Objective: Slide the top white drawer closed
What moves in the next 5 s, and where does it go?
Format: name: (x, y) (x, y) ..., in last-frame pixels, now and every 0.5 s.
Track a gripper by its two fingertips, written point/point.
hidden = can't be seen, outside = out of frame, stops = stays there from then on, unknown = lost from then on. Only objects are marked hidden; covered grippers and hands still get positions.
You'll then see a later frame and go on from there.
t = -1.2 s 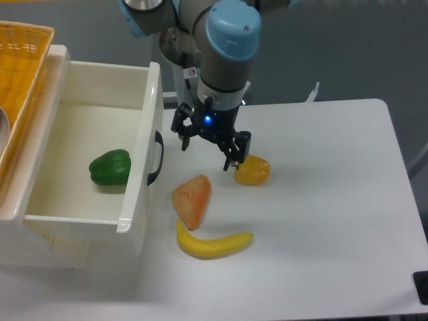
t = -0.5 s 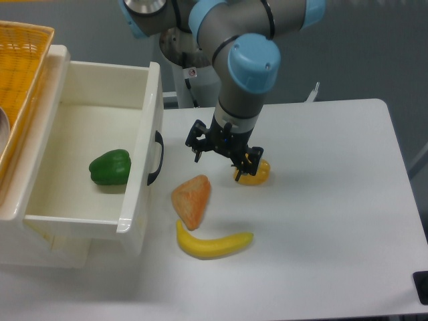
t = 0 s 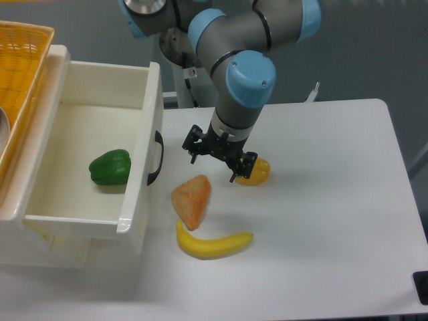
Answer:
top white drawer with black handle: (99, 152) (99, 152) (99, 152) (99, 152) (99, 152) (99, 152) (96, 152) (90, 152) (81, 152) (69, 151) (57, 150)
green bell pepper: (110, 168) (110, 168) (110, 168) (110, 168) (110, 168) (110, 168) (108, 167) (102, 166) (93, 166) (81, 165) (68, 163)
gripper: (230, 178)/(194, 161) (230, 179)/(194, 162) (224, 183)/(188, 170) (213, 187)/(178, 175) (210, 190)/(175, 177) (207, 191)/(172, 179) (202, 192)/(168, 178) (196, 191)/(162, 177) (189, 191)/(155, 177) (178, 190)/(143, 176) (168, 190)/(134, 174)

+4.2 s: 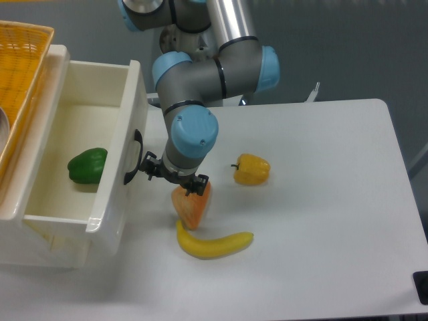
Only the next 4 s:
top white drawer with black handle: (78, 152) (65, 150) (52, 149) (40, 148) (33, 148) (28, 148) (25, 148) stops
green bell pepper: (89, 166) (76, 164) (64, 163) (52, 162) hidden hidden hidden hidden hidden
gripper: (186, 191)/(152, 177) (174, 190)/(139, 175) (163, 189)/(129, 172) (150, 187)/(116, 170) (142, 186)/(109, 168) (137, 184)/(104, 166) (134, 183)/(101, 164) (132, 183)/(99, 164) (149, 188)/(115, 170)

